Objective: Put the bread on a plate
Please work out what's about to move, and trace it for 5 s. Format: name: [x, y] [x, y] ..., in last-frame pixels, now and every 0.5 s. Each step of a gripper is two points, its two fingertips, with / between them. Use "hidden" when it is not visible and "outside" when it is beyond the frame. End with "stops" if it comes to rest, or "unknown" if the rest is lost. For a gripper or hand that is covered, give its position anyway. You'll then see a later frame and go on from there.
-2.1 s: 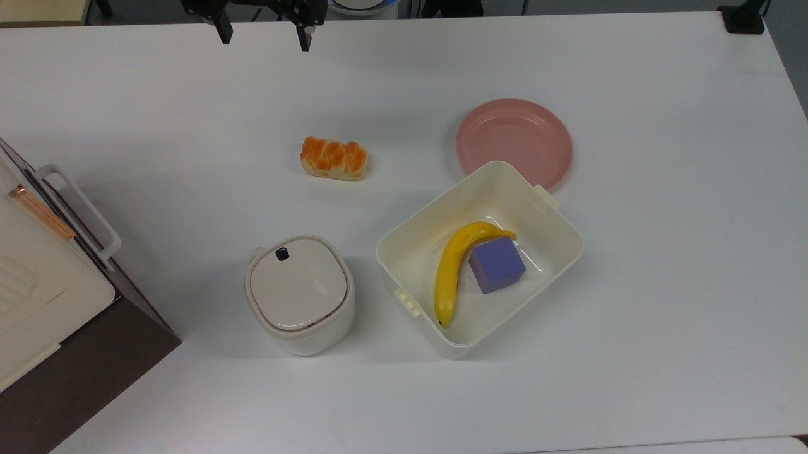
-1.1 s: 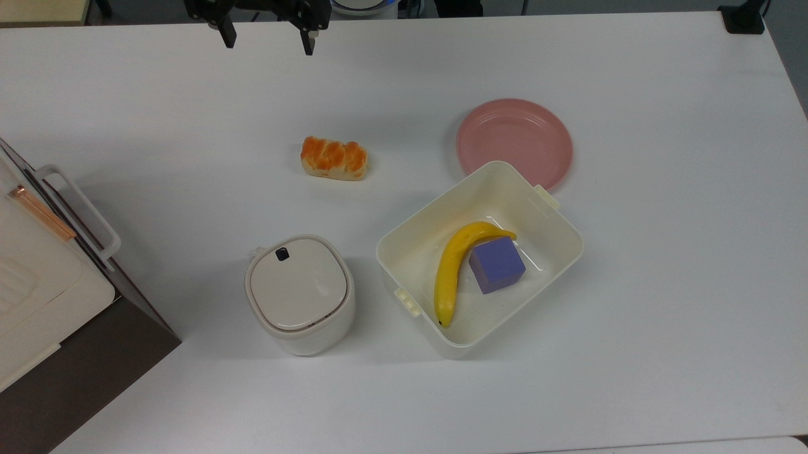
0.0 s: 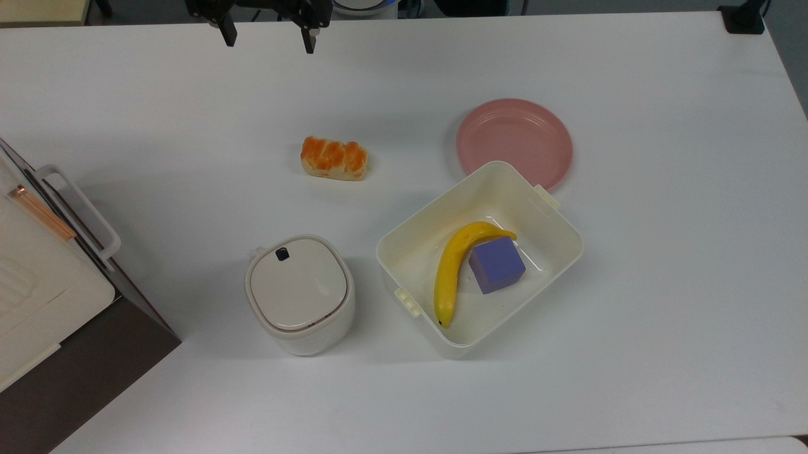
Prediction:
golden bread roll: [335, 159] [335, 159] [335, 159] [335, 159] [335, 159] [335, 159] [335, 159] [335, 159] [335, 159] [334, 160] [321, 144]
gripper: [236, 40]/[308, 46] [250, 41]/[322, 46] [248, 42]/[321, 46] [265, 73]/[335, 76] [300, 138]/[362, 143] [299, 134]/[353, 134] [293, 133]/[334, 110] [293, 144]/[327, 115] [309, 163]/[337, 138] [314, 159]/[322, 151] [306, 147]/[310, 143]

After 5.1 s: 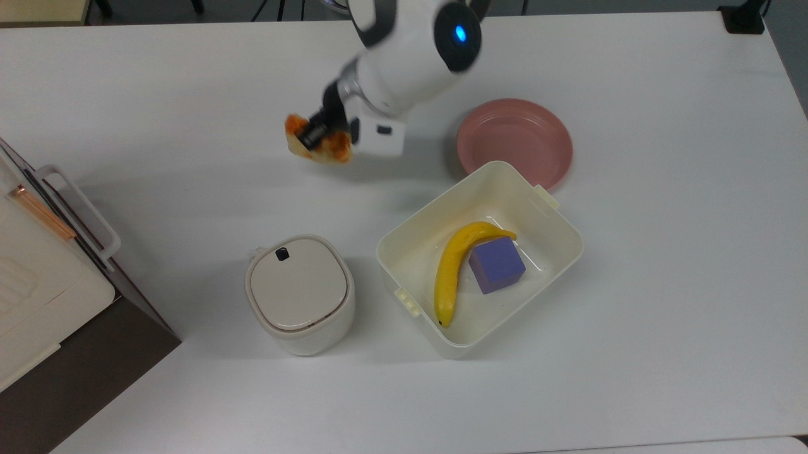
golden bread roll: [318, 140] [345, 106] [406, 96] [468, 94] [506, 115] [519, 136] [526, 154] stops
gripper: [300, 135]/[305, 131] [330, 101]/[335, 98] [392, 84]/[397, 83] [455, 89]/[460, 89] [500, 109]/[504, 110] [506, 127]/[519, 130] [497, 116]/[529, 121] [448, 124]/[487, 121] [387, 115]/[425, 102] [292, 83]/[356, 72] [244, 65]/[318, 67]

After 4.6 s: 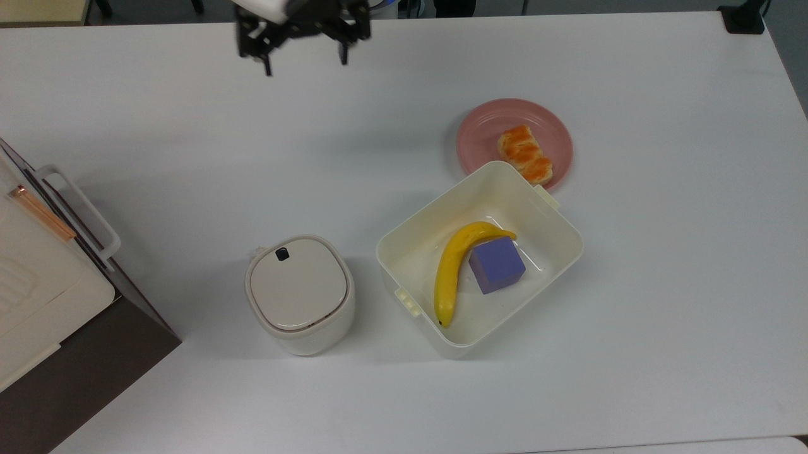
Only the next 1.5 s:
gripper: [268, 67]/[337, 58] [234, 64]/[308, 71] [225, 63]/[299, 71] [229, 57]/[302, 64]

